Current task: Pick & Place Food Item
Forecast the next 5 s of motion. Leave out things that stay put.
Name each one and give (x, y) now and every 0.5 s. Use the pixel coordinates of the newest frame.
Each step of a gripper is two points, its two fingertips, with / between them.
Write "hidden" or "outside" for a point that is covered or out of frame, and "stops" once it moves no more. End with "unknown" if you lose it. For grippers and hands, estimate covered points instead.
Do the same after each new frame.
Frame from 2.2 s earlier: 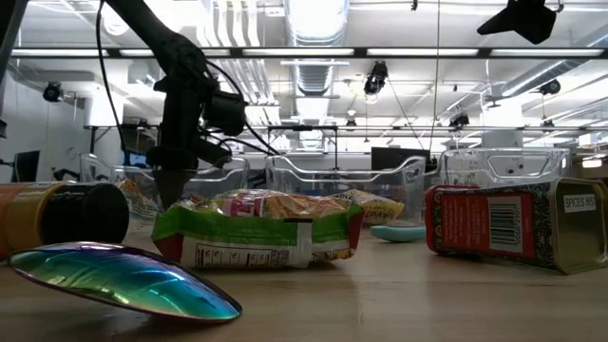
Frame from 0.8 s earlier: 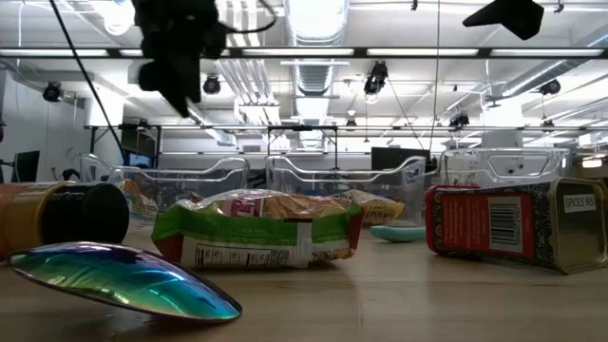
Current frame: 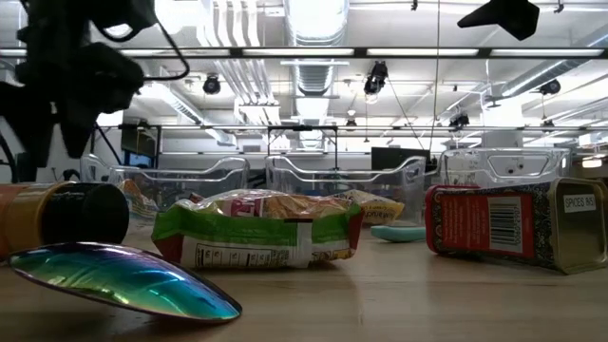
yellow and blue snack bag: (90, 205) (90, 205) (89, 206) (85, 204) (103, 168) (171, 113) (250, 95) (297, 112) (305, 139) (303, 168) (295, 173)
robot's left gripper: (37, 169)/(73, 160) (42, 212)/(91, 194) (50, 212)/(79, 200) (66, 199)/(72, 196) (92, 166)/(93, 165) (183, 84)/(184, 83) (249, 80)/(250, 80) (293, 102)/(293, 102) (305, 131)/(305, 131) (294, 155)/(295, 155) (286, 160)/(287, 160)

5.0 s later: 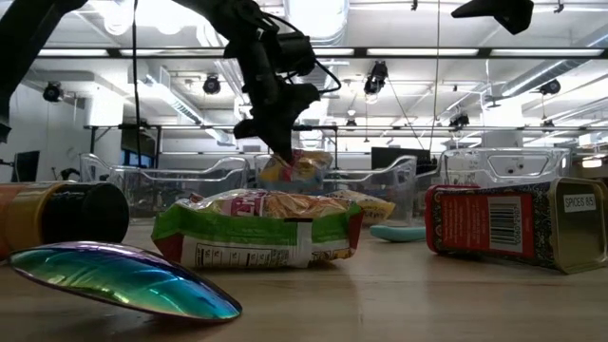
yellow and blue snack bag: (295, 173) (282, 181) (281, 183) (281, 183) (281, 183) (281, 189) (283, 192) (285, 199) stops
robot's left gripper: (286, 160)/(287, 160) (275, 171)/(275, 171) (274, 172)/(275, 171) (275, 171)/(276, 170) (275, 171)/(276, 170) (267, 173)/(275, 169) (266, 169)/(282, 162) (267, 155)/(283, 146) (258, 103)/(273, 81) (175, 125)/(188, 105) (145, 148)/(150, 138)
robot's right gripper: outside/(452, 15) outside/(452, 15) outside/(452, 15) outside/(452, 15) outside/(452, 15) outside/(452, 15) outside/(452, 15) outside/(451, 15) outside/(452, 15) (418, 6)/(434, 45) (378, 26)/(399, 66)

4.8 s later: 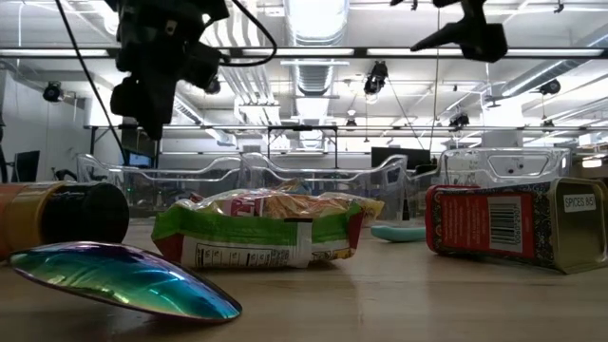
robot's left gripper: (156, 140)/(163, 125) (153, 162)/(155, 159) (150, 196)/(151, 195) (183, 196)/(183, 196) (184, 199)/(184, 199) (198, 217)/(198, 217) (238, 205)/(238, 205) (235, 216)/(235, 216) (241, 213)/(241, 213) (246, 217)/(246, 217) (248, 217)/(248, 217)
robot's right gripper: (391, 10)/(409, 51) (367, 42)/(389, 81) (363, 66)/(388, 101) (374, 98)/(404, 128) (383, 110)/(415, 137) (384, 106)/(414, 134) (377, 138)/(412, 163) (344, 182)/(379, 213) (336, 193)/(372, 223) (330, 206)/(367, 235) (331, 210)/(358, 232)

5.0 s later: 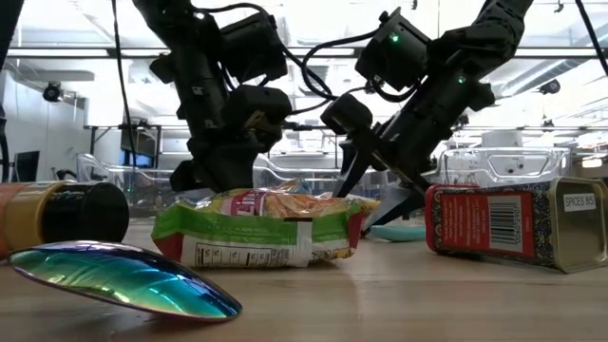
orange snack bar: hidden hidden hidden hidden (338, 171) (362, 102) (414, 91) (456, 110) (468, 145) (470, 168) (465, 183)
robot's left gripper: (248, 217)/(248, 217) (252, 217)/(252, 216) (246, 220)/(246, 220) (245, 218)/(245, 218) (256, 162)/(259, 157) (274, 76)/(276, 68) (271, 81)/(273, 74) (262, 90)/(264, 84) (270, 54)/(271, 47) (255, 23)/(257, 16) (253, 32)/(255, 26)
robot's right gripper: (331, 210)/(358, 232) (325, 221)/(341, 236) (329, 222)/(342, 234) (335, 219)/(335, 219) (368, 137)/(368, 137) (393, 84)/(393, 84) (430, 66)/(430, 66) (465, 88)/(465, 88) (482, 124)/(482, 124) (475, 153)/(475, 153) (462, 162)/(462, 162)

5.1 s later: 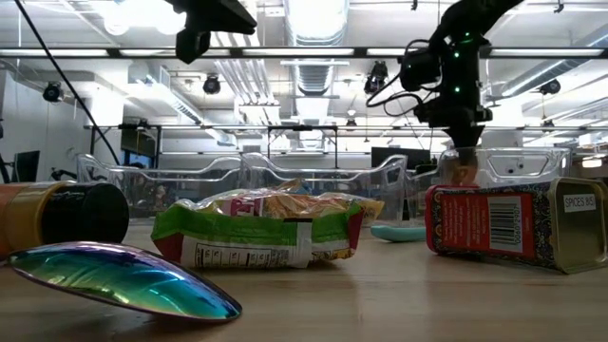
robot's left gripper: (253, 32)/(255, 26) (253, 33)/(255, 26) (253, 33)/(255, 26) (252, 34)/(254, 27) (252, 34)/(254, 27) (249, 38)/(251, 32) (249, 39)/(250, 32) (249, 47)/(251, 41) (248, 49)/(250, 43) (240, 56)/(242, 51) (239, 57)/(241, 51)
robot's right gripper: (464, 165)/(464, 165) (462, 169)/(462, 169) (465, 172)/(465, 172) (462, 175)/(462, 175) (456, 175)/(458, 175) (452, 172)/(457, 170) (440, 138)/(447, 139) (462, 86)/(454, 94) (482, 95)/(459, 104) (464, 162)/(435, 164) (460, 225)/(428, 220)

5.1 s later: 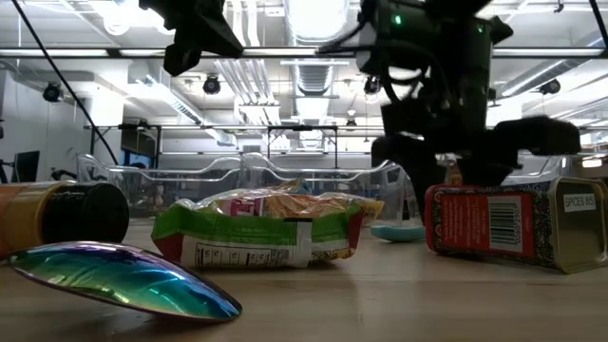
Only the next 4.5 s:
teal-handled utensil: (447, 233) (441, 201) (435, 170) (411, 93) (377, 67) (359, 62) (348, 57) stops
robot's left gripper: (239, 57)/(241, 51) (239, 57)/(241, 51) (239, 57)/(241, 51) (253, 60)/(259, 45) (285, 60)/(300, 26) (289, 58)/(303, 23) (291, 55)/(302, 29) (296, 42)/(301, 30) (294, 44)/(303, 17) (293, 45)/(303, 18)
robot's right gripper: (462, 233)/(430, 227) (461, 245)/(456, 244) (443, 195)/(439, 195) (401, 91)/(400, 92) (367, 76)/(367, 76) (351, 65)/(351, 66) (340, 61)/(341, 61) stops

